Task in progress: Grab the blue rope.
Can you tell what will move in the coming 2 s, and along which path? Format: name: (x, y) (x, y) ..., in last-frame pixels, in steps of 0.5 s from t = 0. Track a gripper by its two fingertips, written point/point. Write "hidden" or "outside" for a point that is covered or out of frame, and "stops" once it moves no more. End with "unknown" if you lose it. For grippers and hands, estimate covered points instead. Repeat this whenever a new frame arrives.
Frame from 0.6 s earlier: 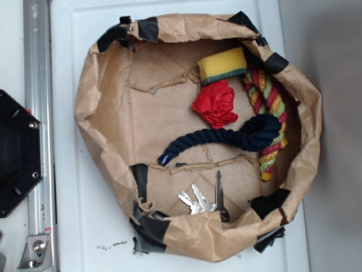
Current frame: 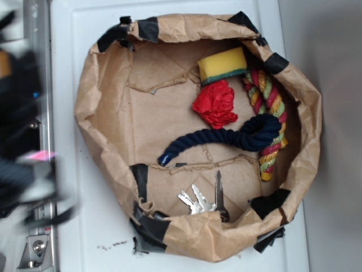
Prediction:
dark blue rope: (235, 137) (235, 137) hidden hidden (218, 108)
black robot gripper: (25, 102)/(25, 164) (191, 97)/(186, 157) (248, 112)/(236, 176) (243, 112)/(241, 160) (230, 112)/(230, 132)

